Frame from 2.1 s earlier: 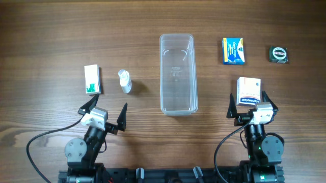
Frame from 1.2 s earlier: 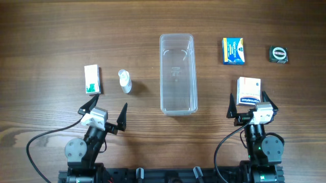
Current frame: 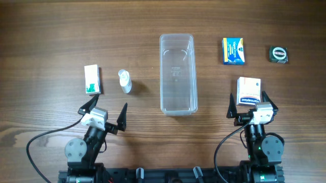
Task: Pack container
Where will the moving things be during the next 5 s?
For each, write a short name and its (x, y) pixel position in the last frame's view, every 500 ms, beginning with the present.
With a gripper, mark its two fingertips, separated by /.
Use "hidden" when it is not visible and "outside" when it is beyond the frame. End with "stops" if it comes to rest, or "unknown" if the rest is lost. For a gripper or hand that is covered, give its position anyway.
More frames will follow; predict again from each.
robot's right gripper: (233, 94)/(262, 92) (233, 94)/(262, 92) (234, 92)/(264, 89) (233, 95)/(266, 86) (234, 68)/(271, 54) (224, 20)/(250, 11) (220, 29)/(243, 28) (225, 37)/(249, 37) (224, 46)/(247, 45) (221, 51)/(243, 50) (221, 55)/(242, 54)

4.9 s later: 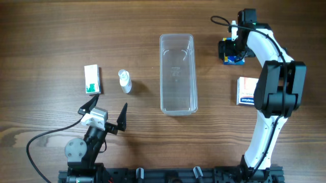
blue and yellow VapoDrops box: (233, 51) (233, 51) (233, 50) (197, 47) (182, 47) (181, 59) (179, 71) (179, 76) (179, 76) (179, 76) (178, 72)
robot's right gripper: (221, 55)/(242, 54) (223, 55)/(240, 54) (222, 52)/(240, 52) (186, 51)/(205, 49) (172, 50)/(191, 49) (170, 51)/(190, 50) (167, 59)/(187, 57) (168, 64)/(185, 63) (184, 75)/(185, 75) (181, 82)/(181, 82) (182, 87)/(182, 87)

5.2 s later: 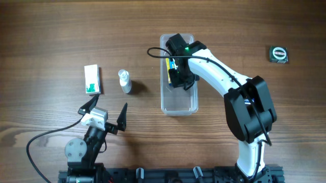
white Hansaplast box: (249, 91) (249, 91) (249, 91) (249, 91) (249, 91) (248, 92) (248, 92) (247, 92) (239, 70) (229, 43) (205, 44)
robot's right gripper: (180, 84)/(180, 84) (175, 77)/(176, 77) (179, 74)/(179, 74) (206, 49)/(230, 48) (240, 79)/(269, 83) (240, 85)/(266, 88) (236, 91)/(260, 94) (236, 93)/(256, 96) (238, 90)/(254, 93) (218, 44)/(234, 46) (181, 40)/(198, 39)

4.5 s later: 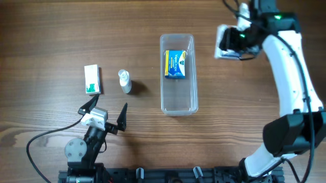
white Hansaplast box: (229, 43) (205, 44) (181, 45) (178, 50) (175, 55) (176, 57) stops
robot's right gripper: (218, 44)/(234, 46) (181, 40)/(198, 39) (172, 48)/(188, 48) (170, 54)/(185, 53) (166, 60)/(181, 60) (167, 61)/(184, 60) (167, 61)/(186, 61) (175, 50)/(178, 49) (179, 51)/(180, 51) (179, 55)/(180, 55) (181, 54)/(182, 54)

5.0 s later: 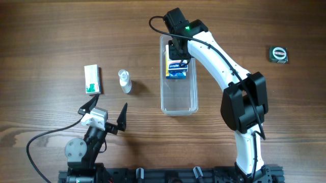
small dark green box with round logo: (278, 54) (278, 54) (278, 54) (278, 54) (278, 54) (278, 54) (278, 54) (278, 54) (277, 55) (275, 52) (214, 37)
robot's right gripper: (181, 54)/(182, 54) (181, 56)/(182, 55) (180, 54)/(182, 54) (232, 18)/(263, 21) (293, 32)/(323, 35) (277, 41)/(302, 42) (271, 46)/(295, 50) (267, 53)/(288, 56) (270, 53)/(284, 56) (267, 52)/(280, 55) (209, 27)/(224, 25)

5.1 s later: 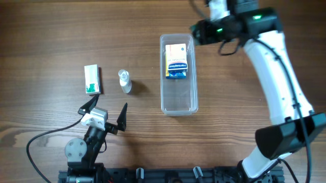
small dark green box with round logo: (200, 34) (181, 49) (180, 51) (177, 52) stops
robot's left gripper: (99, 94)/(126, 103) (99, 94)/(126, 103) (99, 94)/(126, 103) (99, 94)/(126, 103) (99, 94)/(126, 103) (99, 94)/(126, 103) (99, 94)/(126, 103) (99, 94)/(126, 103) (99, 90)/(127, 102) (87, 83)/(119, 95) (71, 76)/(99, 70)
robot's right gripper: (194, 35)/(209, 31) (174, 53)/(188, 51) (173, 53)/(187, 53) (169, 54)/(184, 54) (168, 54)/(187, 53) (186, 28)/(208, 30) (266, 13)/(291, 26) (293, 41)/(309, 61) stops

